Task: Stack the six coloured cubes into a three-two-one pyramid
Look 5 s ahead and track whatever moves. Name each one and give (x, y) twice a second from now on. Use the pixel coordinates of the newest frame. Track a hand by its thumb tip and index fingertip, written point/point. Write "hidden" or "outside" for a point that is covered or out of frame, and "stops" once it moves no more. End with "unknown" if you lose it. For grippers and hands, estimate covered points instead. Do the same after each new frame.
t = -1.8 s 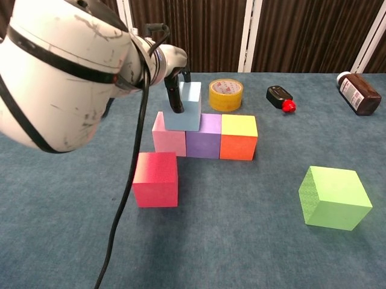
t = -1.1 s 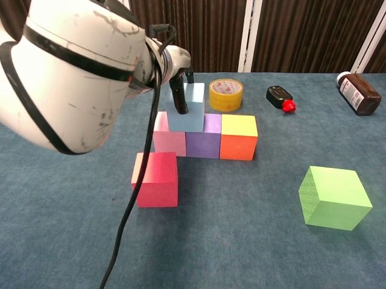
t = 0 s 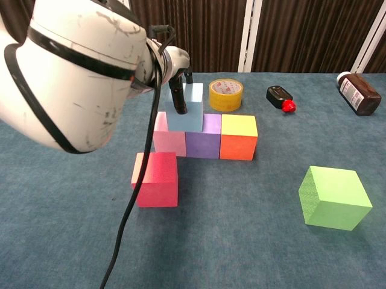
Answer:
green cube: (334, 198) (334, 198) (334, 198) (334, 198) (334, 198) (334, 187) (318, 129) (261, 85) (239, 97) (228, 104) (225, 108)
left robot hand: (183, 113)/(190, 85) (185, 116)/(192, 78) (188, 108)/(198, 65) (122, 57)/(115, 9) (49, 51)/(8, 5) (5, 71)/(27, 7) outside outside outside outside outside
right robot hand: outside outside outside outside (379, 204)/(345, 140) (337, 204)/(316, 147) (321, 142)/(305, 96) (263, 93)/(252, 59) (239, 104)/(233, 73) (226, 112)/(223, 81) (222, 116)/(220, 84)

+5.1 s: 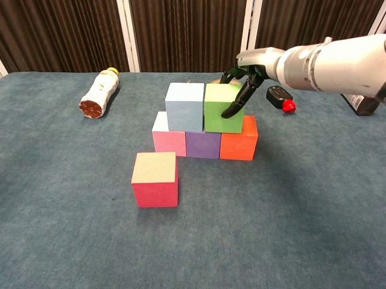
left robot hand: outside outside outside outside outside (6, 95)/(27, 47) (13, 99)/(36, 53) (7, 111)/(28, 62) (7, 116)/(28, 67) (9, 119)/(31, 71) (9, 120)/(31, 72)
right robot hand: (222, 116)/(220, 85) (221, 117)/(218, 85) (221, 118)/(218, 85) (222, 119)/(217, 82) (233, 109)/(226, 67) (243, 86)/(233, 46) (219, 83)/(211, 49) (188, 102)/(188, 73) (188, 110)/(191, 83) (194, 112)/(198, 85) (194, 111)/(196, 83)

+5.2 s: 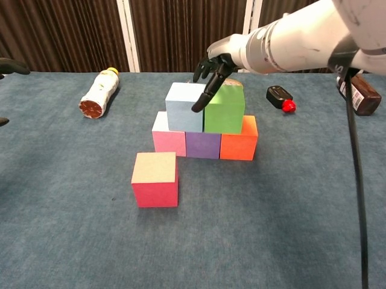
left robot hand: (8, 120)/(30, 72) (60, 128)/(87, 82) (107, 137)/(137, 93) (131, 146)/(159, 104) (140, 156)/(168, 113) (141, 156)/(168, 113) (117, 141)/(144, 96) (73, 129)/(97, 81) (44, 131)/(65, 81) (39, 138)/(60, 87) (37, 140)/(58, 89)
right robot hand: (193, 110)/(194, 81) (240, 91)/(240, 57) (275, 80)/(274, 43) (259, 100)/(259, 65) (248, 106)/(248, 71) (247, 108)/(247, 73) (256, 102)/(252, 62) (252, 103)/(222, 46) (220, 148)/(169, 88) (191, 185)/(147, 135) (172, 192)/(142, 147)

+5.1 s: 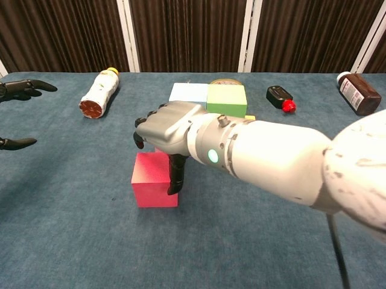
red cube: (156, 180) (152, 179) (153, 139) (204, 70) (203, 59) (204, 67) (205, 73) stops
left robot hand: (37, 140)/(57, 90) (36, 138)/(55, 88) (36, 139)/(58, 88) (41, 142)/(63, 90) (42, 144)/(63, 94) (43, 145)/(64, 97) stops
right robot hand: (169, 193)/(141, 148) (165, 196)/(142, 153) (169, 155)/(142, 107) (224, 81)/(189, 36) (219, 66)/(188, 30) (217, 73)/(195, 40) (218, 79)/(197, 47) (218, 79)/(198, 48) (218, 81)/(198, 48) (217, 80)/(196, 47) (217, 79)/(195, 46)

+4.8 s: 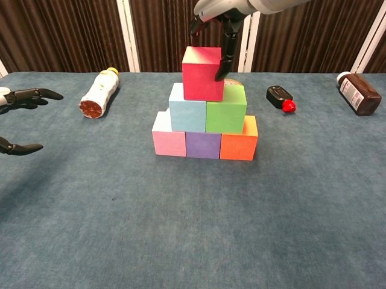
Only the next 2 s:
right robot hand: (217, 79)/(195, 47) (217, 81)/(192, 45) (219, 80)/(190, 40) (247, 63)/(219, 20) (287, 43)/(265, 0)

